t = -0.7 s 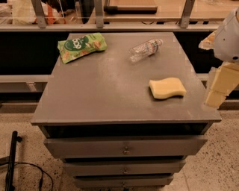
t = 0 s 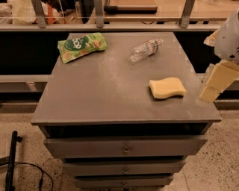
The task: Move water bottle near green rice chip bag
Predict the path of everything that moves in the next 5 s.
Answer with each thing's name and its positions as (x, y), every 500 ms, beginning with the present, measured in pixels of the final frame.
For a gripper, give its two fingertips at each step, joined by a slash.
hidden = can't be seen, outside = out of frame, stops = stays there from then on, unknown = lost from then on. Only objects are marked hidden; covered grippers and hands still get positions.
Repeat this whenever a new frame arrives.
robot gripper with yellow fingers: (203, 102)/(205, 42) (195, 89)/(216, 38) (184, 81)/(218, 42) (173, 76)/(211, 47) (160, 72)/(198, 48) (163, 70)/(200, 46) (162, 69)/(199, 47) (150, 70)/(190, 47) (138, 71)/(180, 47) (131, 66)/(177, 43) (137, 50)/(182, 35)

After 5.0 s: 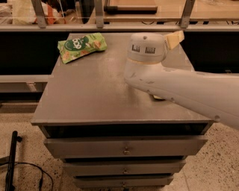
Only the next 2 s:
robot gripper with yellow fingers: (137, 50)/(182, 35) (146, 46)/(191, 36) (148, 45)/(194, 38) (144, 47)/(190, 42) (135, 51)/(180, 48)

